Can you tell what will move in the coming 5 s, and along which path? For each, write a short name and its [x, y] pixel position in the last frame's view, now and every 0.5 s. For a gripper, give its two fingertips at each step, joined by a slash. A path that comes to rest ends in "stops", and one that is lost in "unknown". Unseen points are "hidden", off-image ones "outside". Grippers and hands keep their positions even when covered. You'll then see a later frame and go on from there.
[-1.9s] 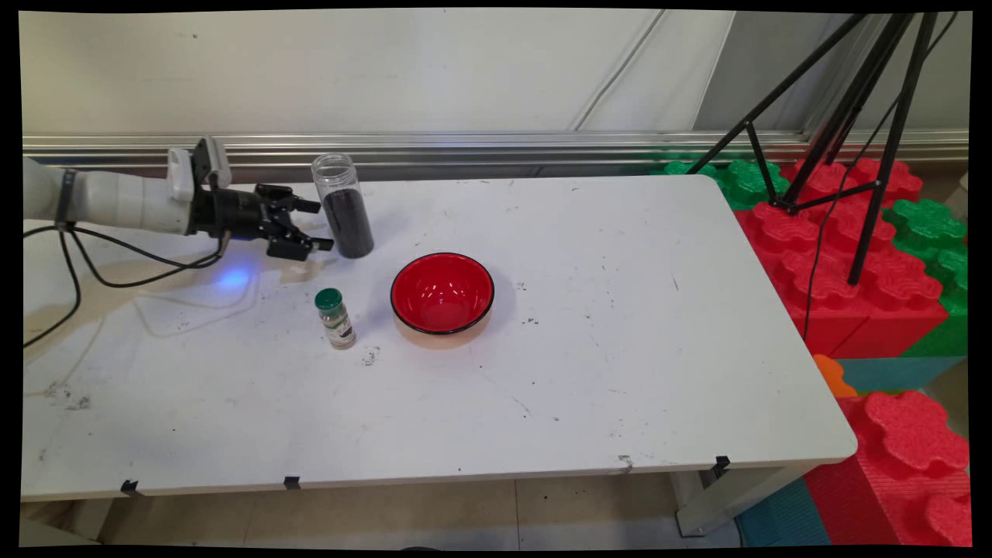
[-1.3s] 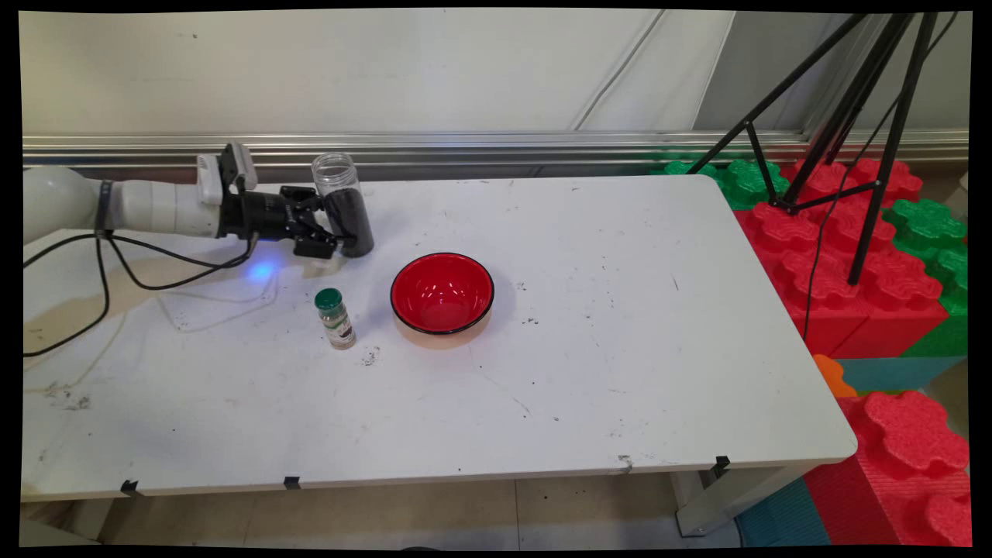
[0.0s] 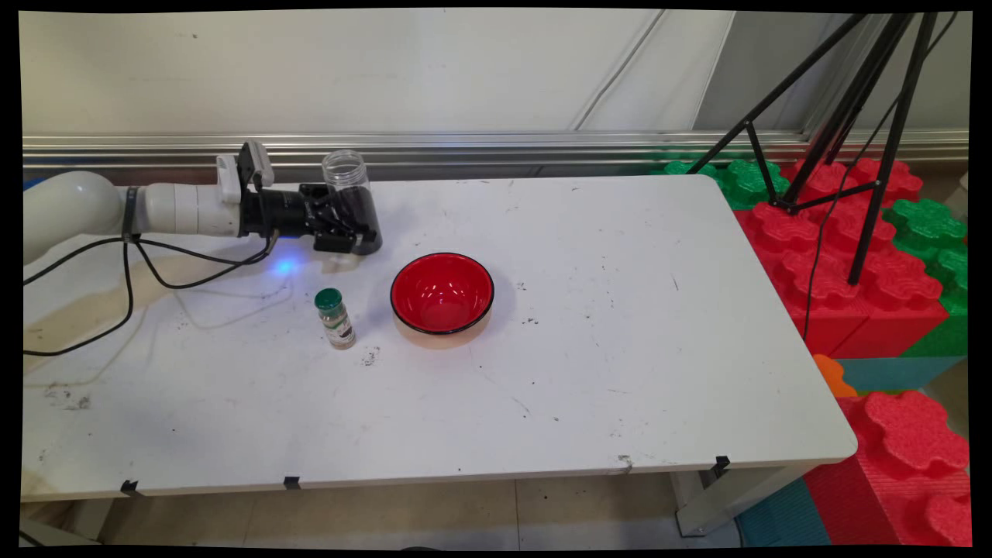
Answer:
clear jar: [353, 203] [353, 203] [353, 204] [363, 197] [374, 187] [384, 190] [394, 196] [402, 202] [405, 209] [411, 213] [419, 217]
black granules: [358, 220] [358, 220] [358, 221] [367, 214] [377, 204] [386, 204] [395, 205] [402, 207] [405, 210] [411, 212] [418, 215]
black robot gripper: [375, 237]/[361, 200] [377, 233]/[366, 207] [377, 234]/[366, 209] [385, 227]/[375, 202] [394, 220]/[385, 193] [401, 223]/[394, 192] [408, 228]/[403, 191] [414, 232]/[410, 191] [416, 234]/[415, 192] [419, 232]/[428, 196] [424, 227]/[438, 197]

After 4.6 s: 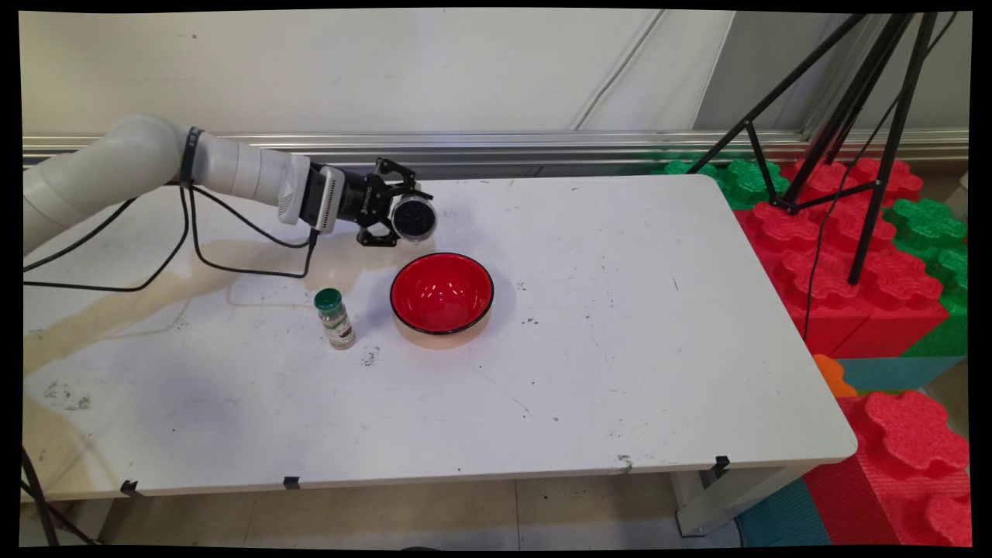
clear jar: [412, 214] [421, 218] [424, 220] [430, 219] [435, 217] [439, 213] [444, 209] stops
black granules: [412, 212] [420, 215] [423, 215] [429, 214] [435, 213] [439, 210] [444, 208] [444, 210] [442, 224] [437, 259] [438, 275]
black robot gripper: [420, 231]/[431, 197] [424, 227]/[440, 197] [427, 220]/[444, 197] [435, 210]/[451, 195] [443, 200]/[458, 191] [451, 193]/[464, 187] [458, 185]/[470, 183] [463, 181]/[471, 185] [468, 177]/[471, 186] [471, 176]/[471, 186] [465, 181]/[469, 185]

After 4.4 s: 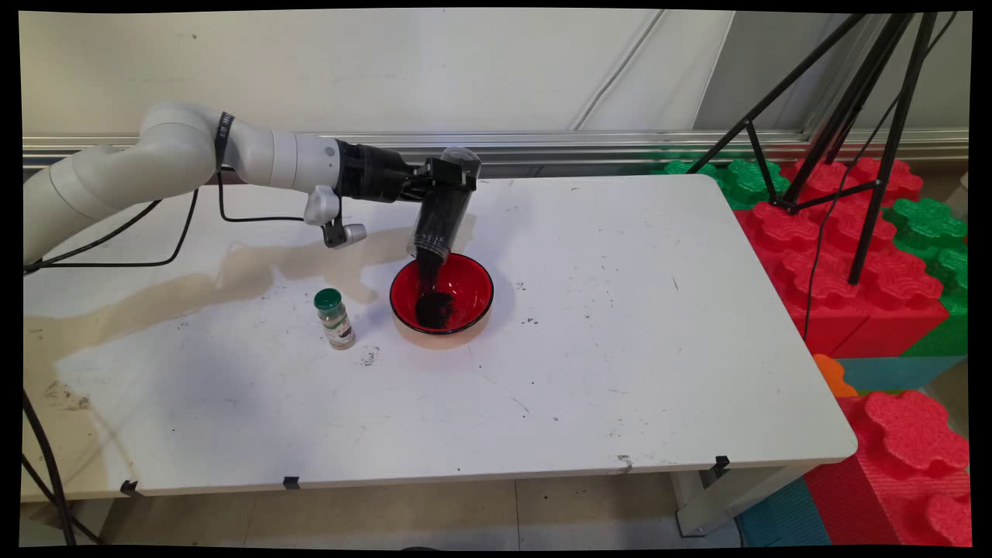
clear jar: [446, 205] [445, 206] [443, 208] [441, 209] [435, 212] [433, 208] [434, 193] [435, 172] [435, 151] [434, 130] [433, 146]
black granules: [437, 256] [438, 272] [439, 288] [440, 304] stops
black robot gripper: [473, 175]/[471, 186] [466, 180]/[470, 185] [459, 185]/[468, 184] [452, 190]/[466, 183] [442, 201]/[458, 186] [436, 213]/[450, 185] [437, 212]/[448, 177] [441, 199]/[447, 165] [445, 183]/[445, 153] [449, 167]/[443, 142] [450, 181]/[443, 157]

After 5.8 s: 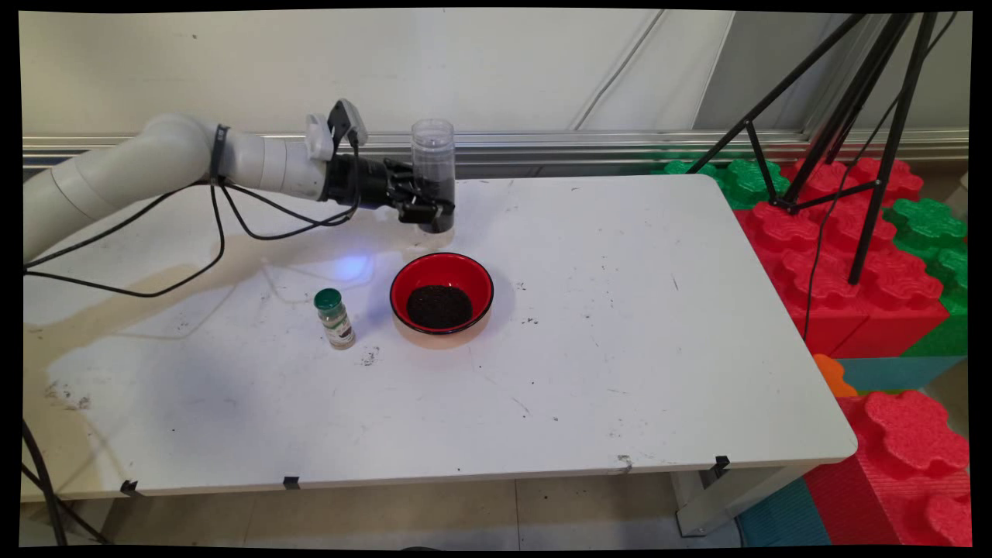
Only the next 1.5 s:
clear jar: [434, 175] [436, 189] [435, 197] [432, 200]
black robot gripper: [451, 208]/[442, 184] [453, 220]/[445, 195] [452, 228]/[444, 201] [451, 233]/[442, 201]

